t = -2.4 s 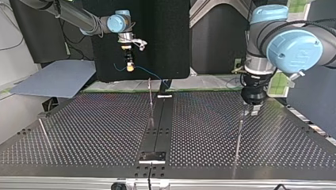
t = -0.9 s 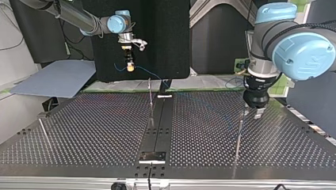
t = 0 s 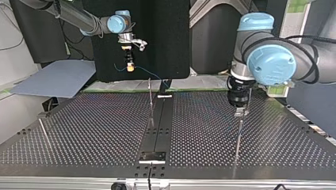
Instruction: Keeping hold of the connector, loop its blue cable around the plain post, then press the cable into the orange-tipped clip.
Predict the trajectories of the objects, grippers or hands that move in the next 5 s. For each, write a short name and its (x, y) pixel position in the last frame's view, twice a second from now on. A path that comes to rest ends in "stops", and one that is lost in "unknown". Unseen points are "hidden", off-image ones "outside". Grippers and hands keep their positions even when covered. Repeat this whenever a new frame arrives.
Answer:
robot's left gripper: (237, 110) (216, 116) (209, 113) (215, 117) (214, 118) (220, 124) (221, 126) (222, 123) (224, 122) (224, 118) (217, 112)

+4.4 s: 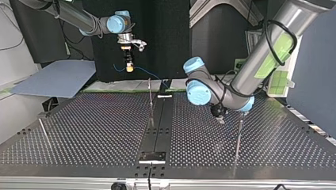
robot's left gripper: (224, 119) (217, 113) (211, 109) (201, 102) (193, 100) (186, 95) (178, 90) (171, 84) (164, 85) (165, 86) (162, 87)

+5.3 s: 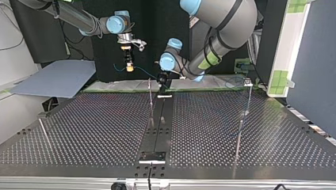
blue cable: (202, 101) (201, 100) (200, 100) (199, 99) (198, 99) (196, 98) (194, 97) (189, 94) (184, 90) (178, 86) (175, 78)
robot's left gripper: (160, 86) (159, 83) (158, 86) (159, 86) (161, 87) (162, 88) (163, 89) (165, 89) (166, 91) (166, 94) (166, 95)
robot's right gripper: (131, 68) (128, 69) (126, 72) (125, 73) (123, 74) (119, 75) (117, 77) (116, 79) (113, 81) (110, 86) (109, 87)

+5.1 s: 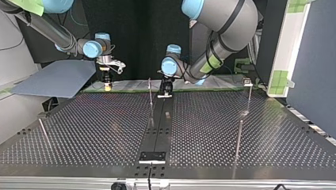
robot's left gripper: (166, 96) (167, 96) (165, 94) (160, 86) (159, 83) (158, 83) (155, 79) (153, 77) (154, 76) (154, 70) (149, 64)

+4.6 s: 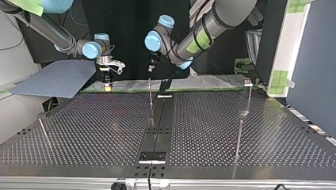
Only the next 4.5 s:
robot's left gripper: (152, 68) (150, 64) (155, 61) (160, 58) stops

